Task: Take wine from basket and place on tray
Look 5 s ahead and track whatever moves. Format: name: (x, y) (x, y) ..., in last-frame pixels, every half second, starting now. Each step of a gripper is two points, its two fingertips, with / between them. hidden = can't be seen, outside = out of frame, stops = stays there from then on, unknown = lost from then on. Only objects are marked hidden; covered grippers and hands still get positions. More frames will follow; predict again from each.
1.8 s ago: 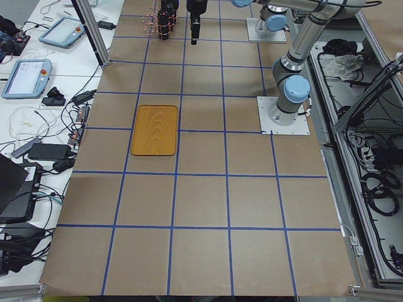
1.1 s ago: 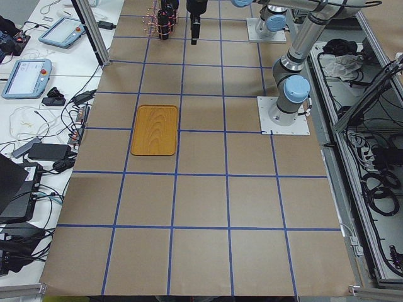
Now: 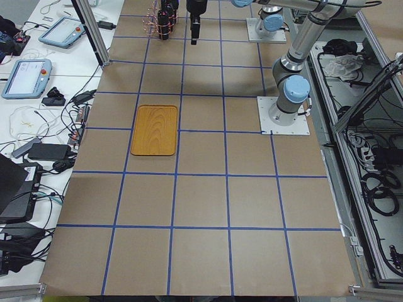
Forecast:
dark wine bottle: (169, 16) (169, 16) (169, 16) (169, 16) (169, 16) (171, 13) (175, 7) (178, 1) (181, 25) (182, 40) (182, 53)
robot's right gripper: outside (168, 1)/outside outside outside outside outside outside outside (184, 5)/(185, 2) (185, 35)/(186, 32) (187, 42)/(188, 39)

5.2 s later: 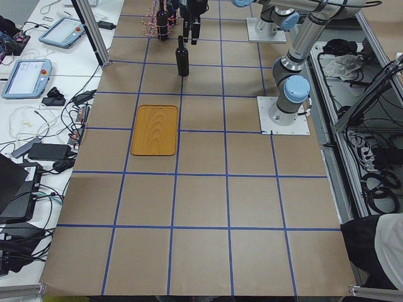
robot's left gripper: (194, 45)/(193, 31) (194, 45)/(193, 31) (194, 45)/(193, 31) (194, 45)/(193, 31) (194, 45)/(193, 32) (194, 45)/(193, 32) (194, 45)/(193, 31) (194, 45)/(193, 31) (194, 45)/(193, 31) (192, 44)/(191, 29) (184, 41)/(182, 28)
robot's right gripper: (186, 42)/(188, 36) (177, 19)/(179, 10) outside outside outside stops

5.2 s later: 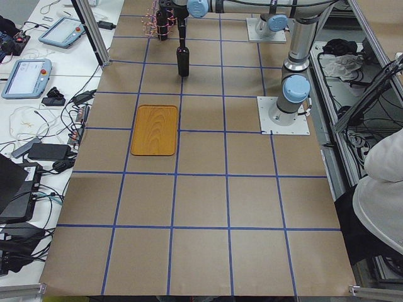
dark wine bottle: (183, 59) (183, 59) (183, 59) (182, 57) (173, 73) (166, 89) (161, 103) (155, 116) (154, 118) stops
robot's left gripper: (183, 42)/(181, 30) (182, 44)/(181, 33) (183, 45)/(182, 38) (182, 43)/(182, 39) (171, 55)/(171, 50) (164, 84)/(164, 79) (160, 102)/(161, 96) (153, 104)/(154, 98) (152, 105)/(153, 99) (151, 103)/(153, 92) (163, 68)/(165, 54)

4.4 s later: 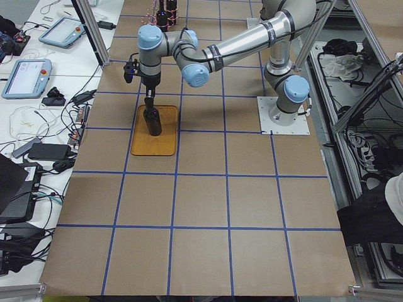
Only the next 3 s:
robot's left gripper: (151, 106)/(153, 95) (159, 77)/(162, 63) (174, 44)/(175, 30) (178, 40)/(179, 27) (180, 39)/(181, 26) stops

